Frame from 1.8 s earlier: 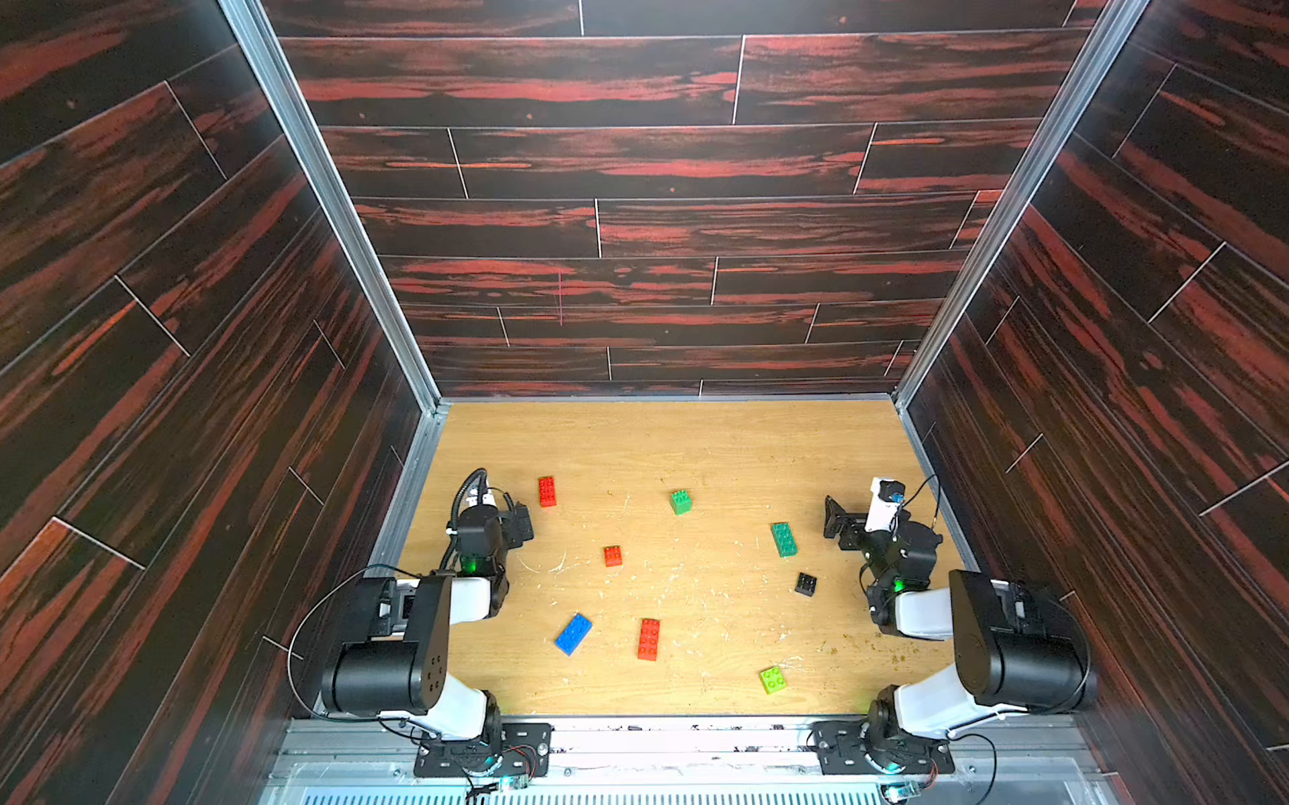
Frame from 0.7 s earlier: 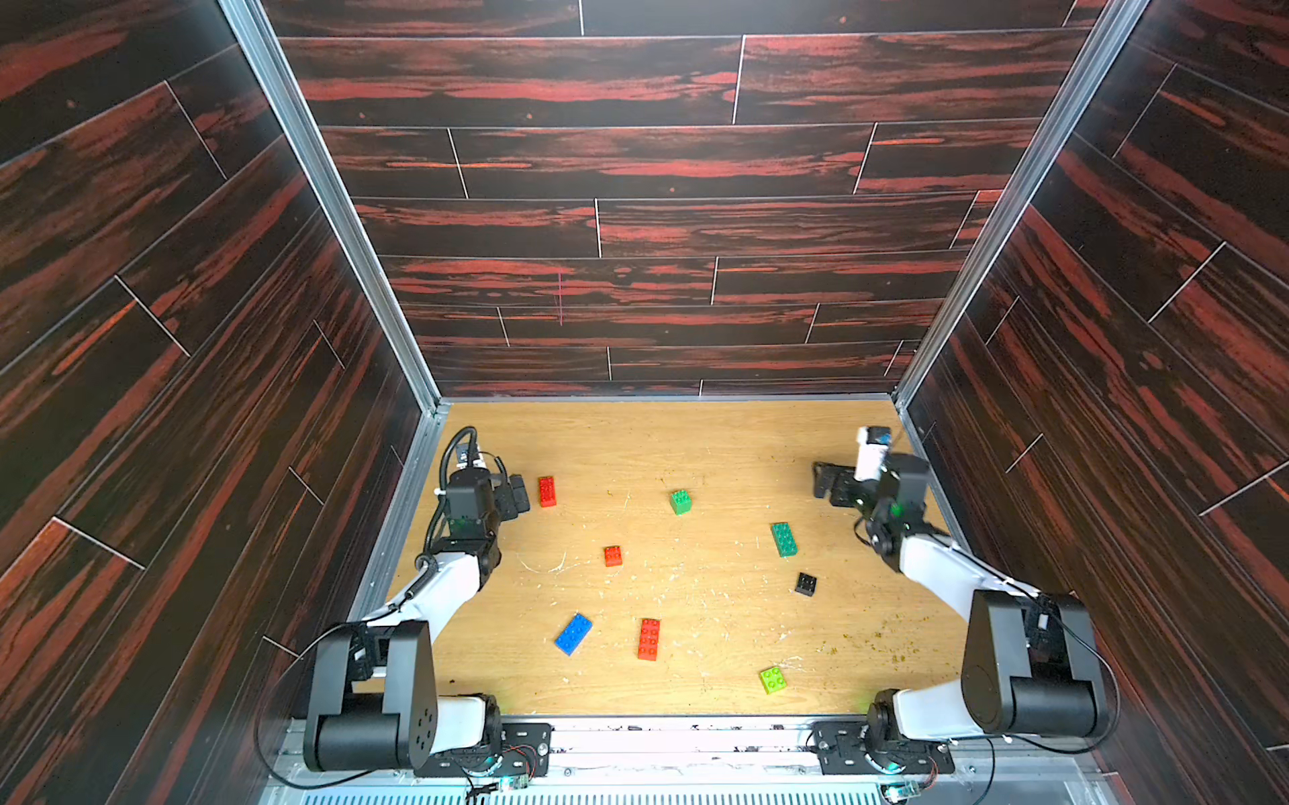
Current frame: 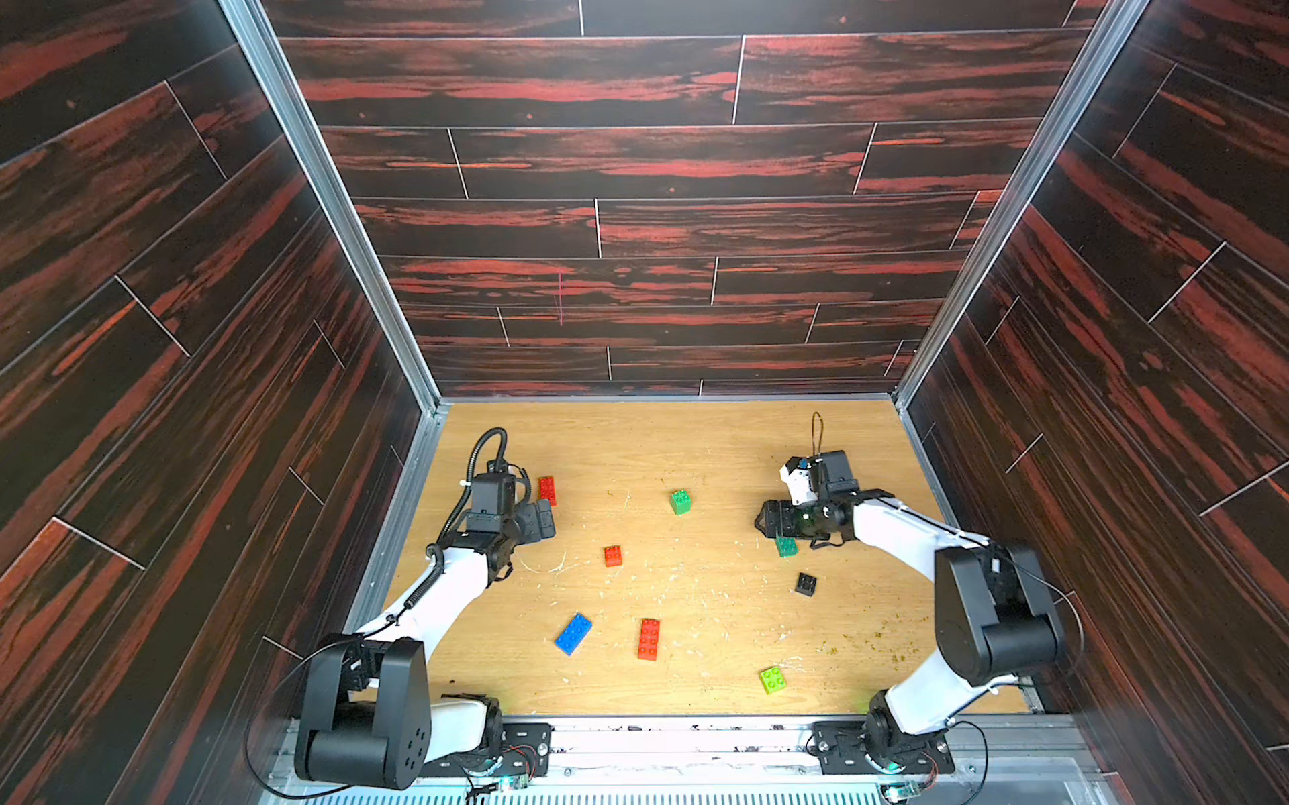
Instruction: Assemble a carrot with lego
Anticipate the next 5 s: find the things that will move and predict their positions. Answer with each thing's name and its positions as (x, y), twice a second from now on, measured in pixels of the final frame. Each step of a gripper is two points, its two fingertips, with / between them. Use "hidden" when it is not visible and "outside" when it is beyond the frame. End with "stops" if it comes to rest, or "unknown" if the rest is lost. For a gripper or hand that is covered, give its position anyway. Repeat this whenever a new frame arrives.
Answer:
long dark green brick: (783, 539) hidden hidden hidden (715, 559) stops
robot's left gripper: (499, 520)/(546, 511) (504, 519)/(550, 510) (506, 518)/(552, 507) (508, 518)/(554, 508) (509, 518)/(555, 508) (509, 518)/(556, 508) (526, 522)/(572, 514) stops
robot's right gripper: (756, 523)/(791, 525) (766, 538)/(790, 538) (716, 554)/(729, 548) (696, 572)/(718, 559) (717, 575)/(743, 562) (736, 574)/(766, 562) (778, 553)/(813, 564) (788, 568)/(817, 584) (794, 575)/(818, 586) stops

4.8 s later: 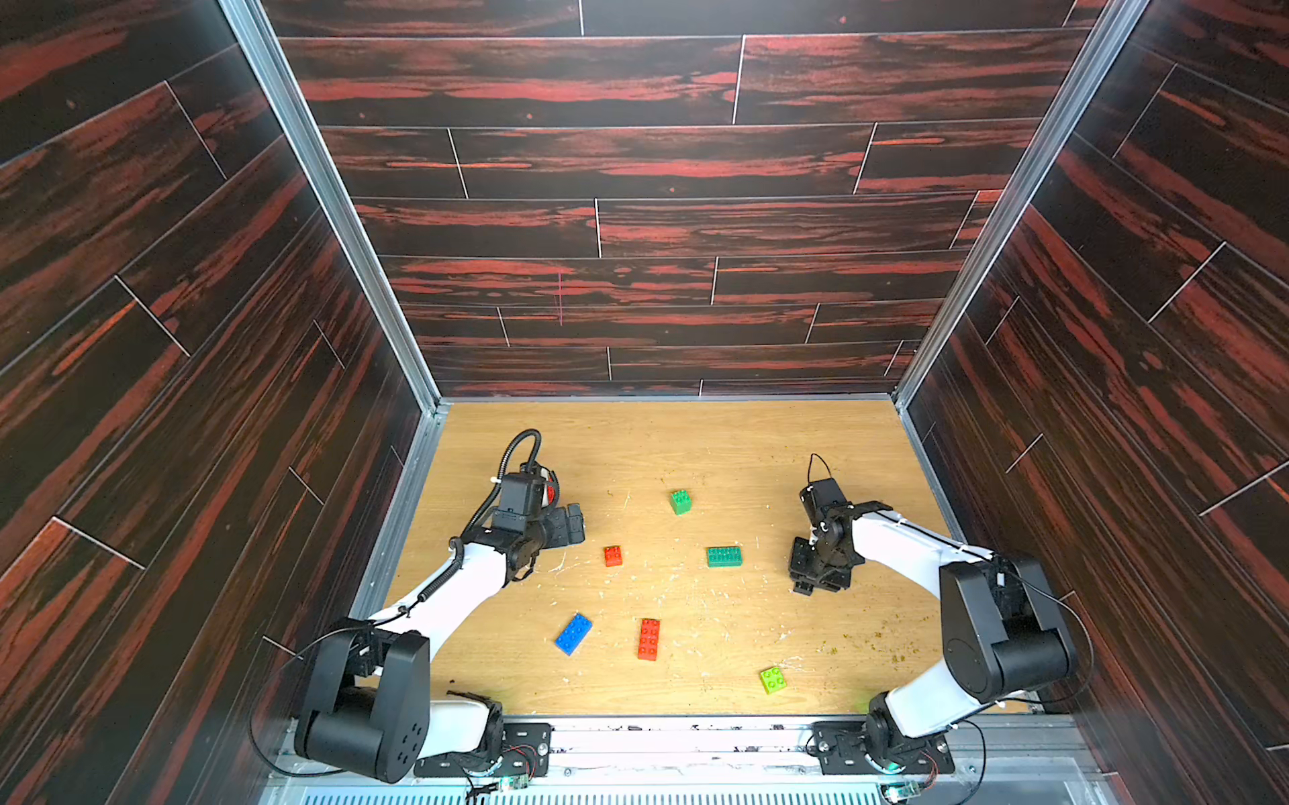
small black brick: (804, 584) (780, 570) (757, 556) (742, 549) (741, 551) (740, 550) (737, 549) (737, 552) (737, 555) stops
robot's right gripper: (793, 577)/(813, 584) (797, 581)/(813, 586) (747, 543)/(762, 543) (735, 549)/(749, 548) (733, 550)/(748, 549) (731, 550)/(745, 548) (729, 550)/(743, 548) (729, 554)/(744, 553) stops

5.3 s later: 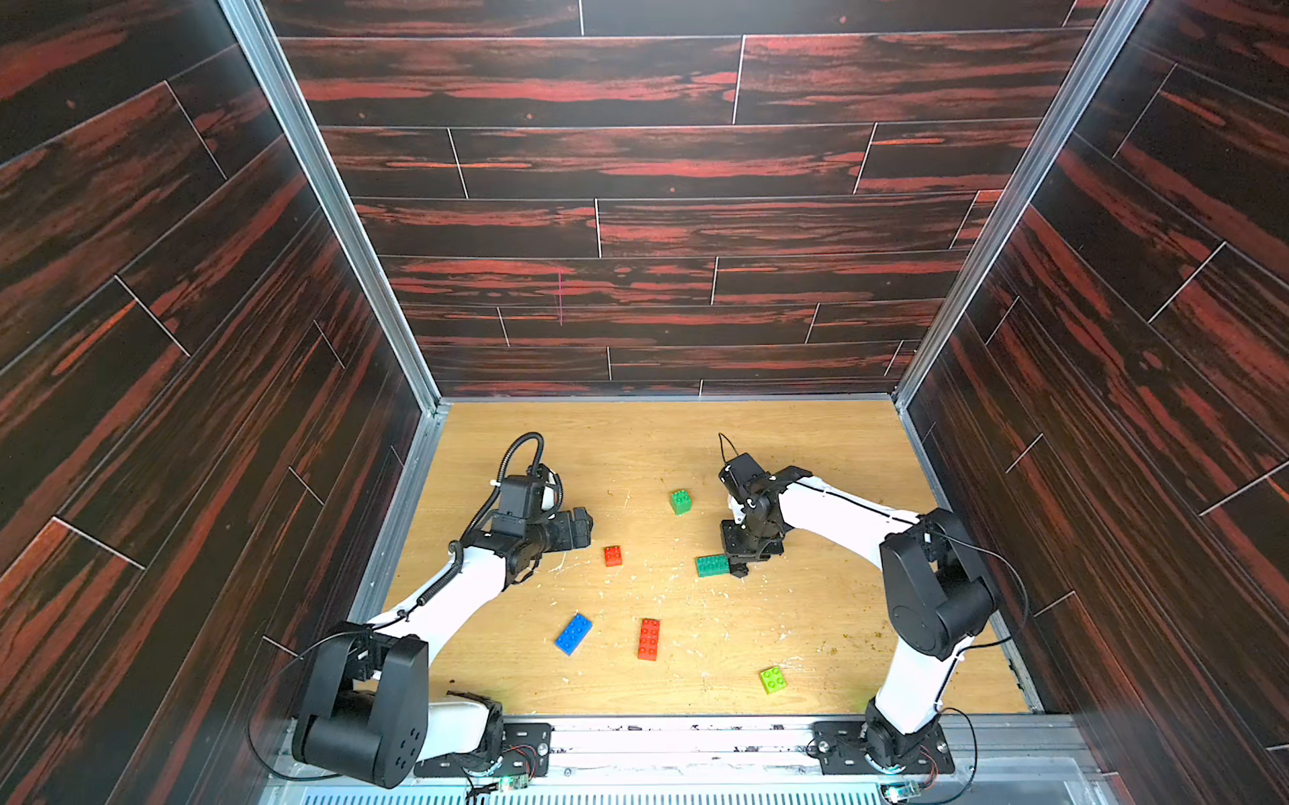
robot's right gripper: (731, 560)/(742, 559) (741, 565)/(751, 565) (741, 562)/(761, 562) (751, 564)/(771, 569) (748, 563)/(769, 568) (748, 561)/(768, 567) (749, 563)/(768, 569) (751, 565)/(768, 570) (752, 565)/(768, 569) (733, 550)/(748, 551) (722, 549)/(737, 548)

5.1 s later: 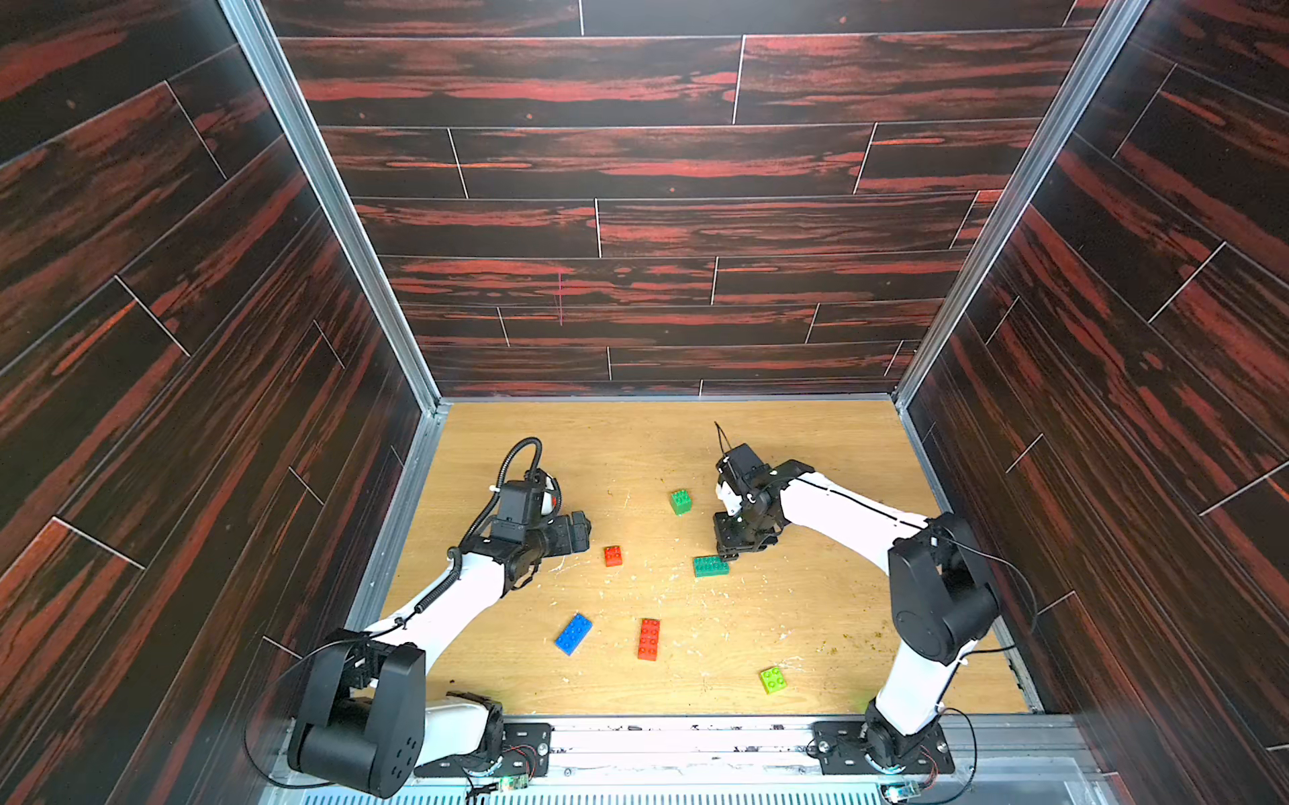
robot's right gripper: (719, 550)/(734, 549) (720, 557)/(735, 556) (719, 559)/(734, 557) (720, 559)/(734, 558) (717, 561)/(741, 561) (736, 611)/(769, 615) (740, 670)/(779, 670) (749, 680)/(784, 677) (744, 684)/(777, 681) stops

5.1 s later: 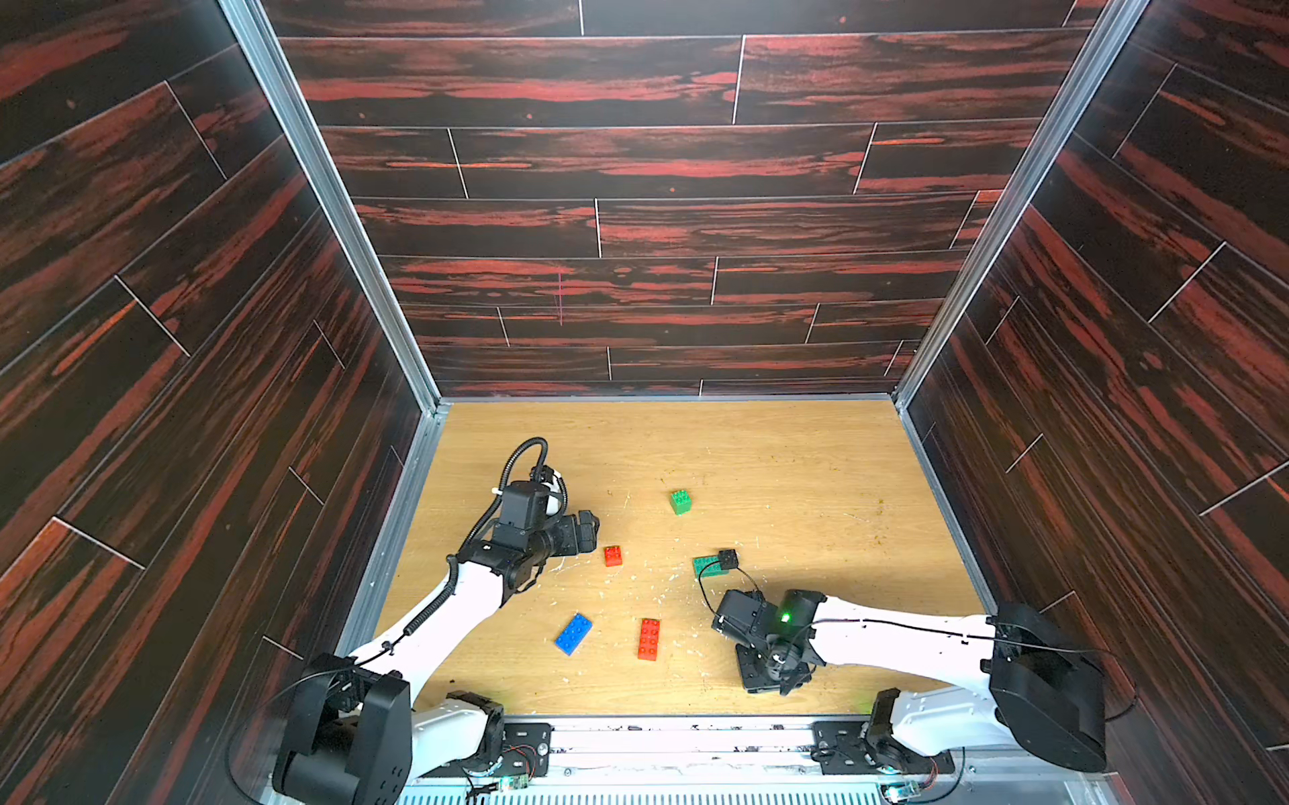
robot's right gripper: (750, 683)/(772, 680) (737, 666)/(753, 664) (698, 580)/(713, 578) (687, 558)/(702, 555) stops

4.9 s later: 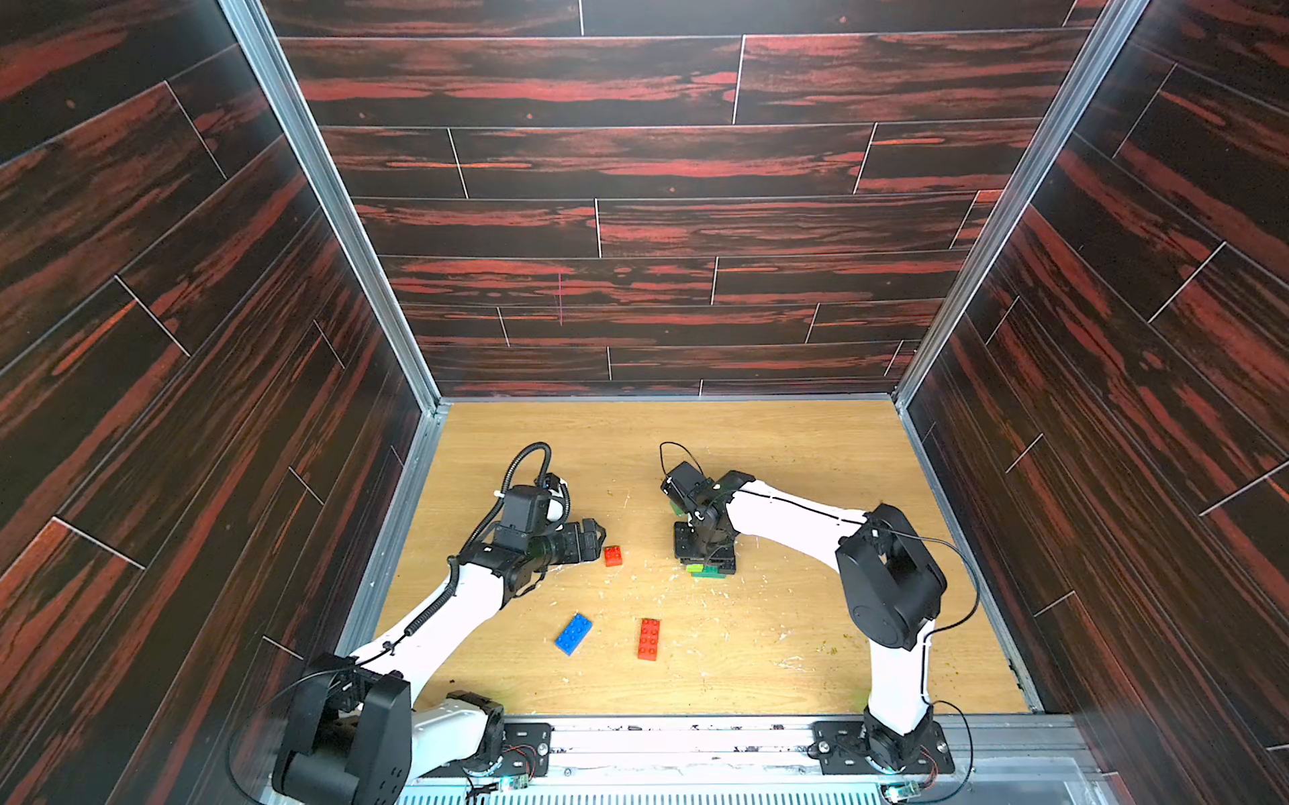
long dark green brick: (709, 570) (709, 570) (709, 570) (714, 570) (722, 570) (723, 570) hidden hidden hidden (749, 551) (749, 551)
small black brick: (727, 566) (727, 566) (727, 566) (732, 565) (741, 564) (743, 566) (743, 569) (747, 568) (757, 561) stops
robot's left gripper: (564, 537)/(604, 533) (563, 540)/(604, 536) (563, 540)/(604, 535) (561, 538)/(602, 533) (560, 538)/(601, 533) (558, 536)/(600, 532) (557, 535)/(599, 531) (556, 535)/(598, 530) (555, 537)/(597, 532) (527, 545)/(571, 530) (525, 501)/(563, 491)
robot's right gripper: (687, 561)/(702, 562) (686, 563)/(702, 563) (686, 562)/(701, 563) (686, 560)/(703, 561) (696, 562)/(724, 563) (707, 572)/(745, 555) (713, 574)/(742, 542) (727, 560)/(759, 533) (736, 553)/(771, 533) (712, 546)/(751, 532) (705, 542)/(746, 533)

